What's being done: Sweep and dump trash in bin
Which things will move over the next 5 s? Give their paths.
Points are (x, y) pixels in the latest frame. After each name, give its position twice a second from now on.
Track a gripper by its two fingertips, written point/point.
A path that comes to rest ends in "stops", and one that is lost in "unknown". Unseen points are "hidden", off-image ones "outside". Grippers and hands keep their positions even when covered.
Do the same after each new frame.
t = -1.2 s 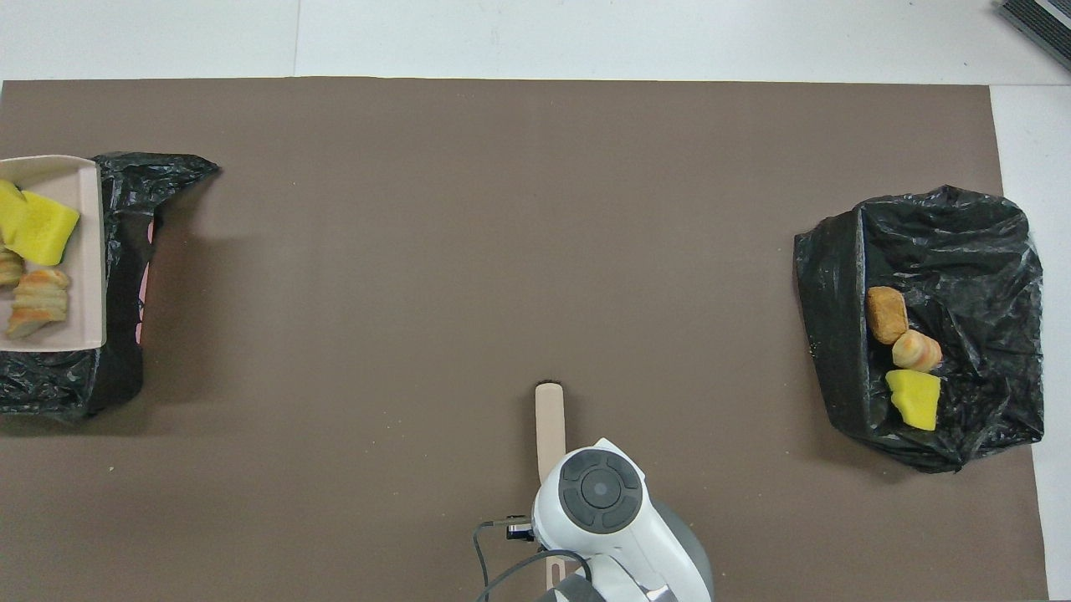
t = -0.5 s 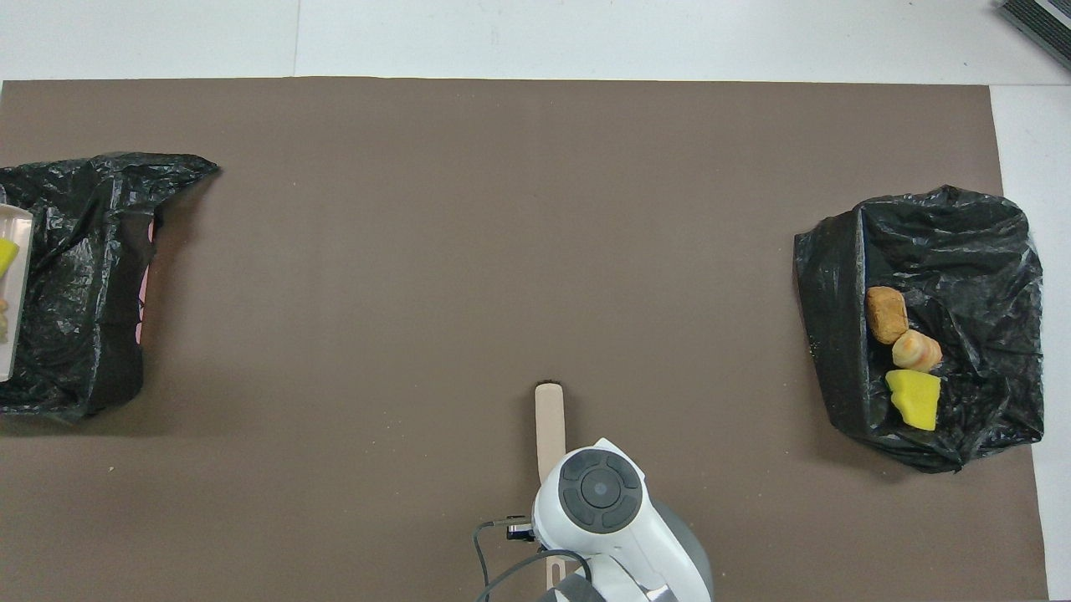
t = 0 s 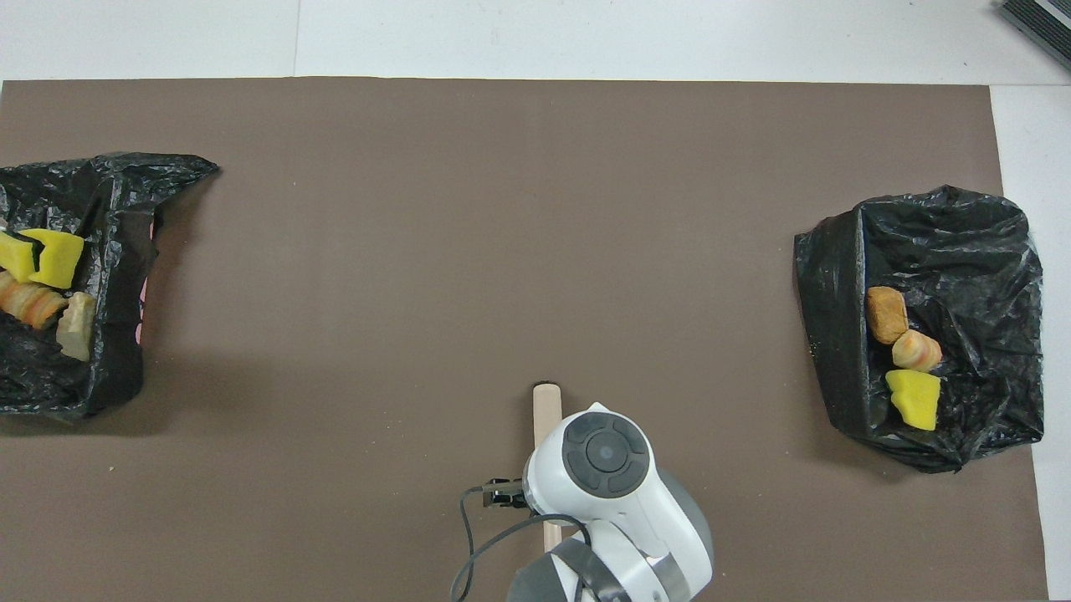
beige dustpan: hidden hidden (12, 273) (155, 271) (275, 263) (405, 267) (482, 254) (533, 244) (548, 250) stops
robot's left gripper: outside outside outside (22, 315)/(11, 291) (201, 337)/(183, 320) (359, 361)/(337, 349) (490, 332)/(468, 326) (522, 326)/(500, 322) (549, 332)/(528, 328) (550, 312)/(493, 307) (448, 239)/(379, 246)
robot's right gripper: (570, 498)/(507, 501) (601, 427)/(535, 425) (711, 332)/(642, 323) (904, 289)/(824, 278) (1068, 292)/(969, 283) stops

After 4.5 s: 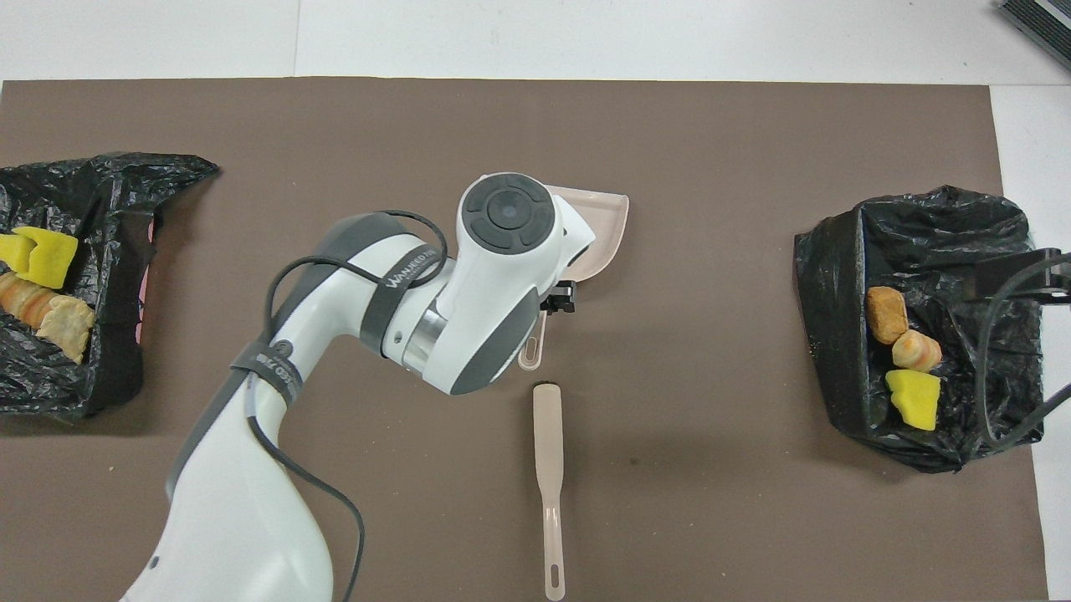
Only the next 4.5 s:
robot's left gripper: (546, 306)/(484, 301) (437, 234)/(369, 241) (320, 210)/(250, 209) (208, 206)/(134, 202) (136, 213)/(59, 210) (135, 220)/(58, 218) (127, 254)/(45, 249) (87, 272)/outside (86, 276)/outside (89, 287)/outside

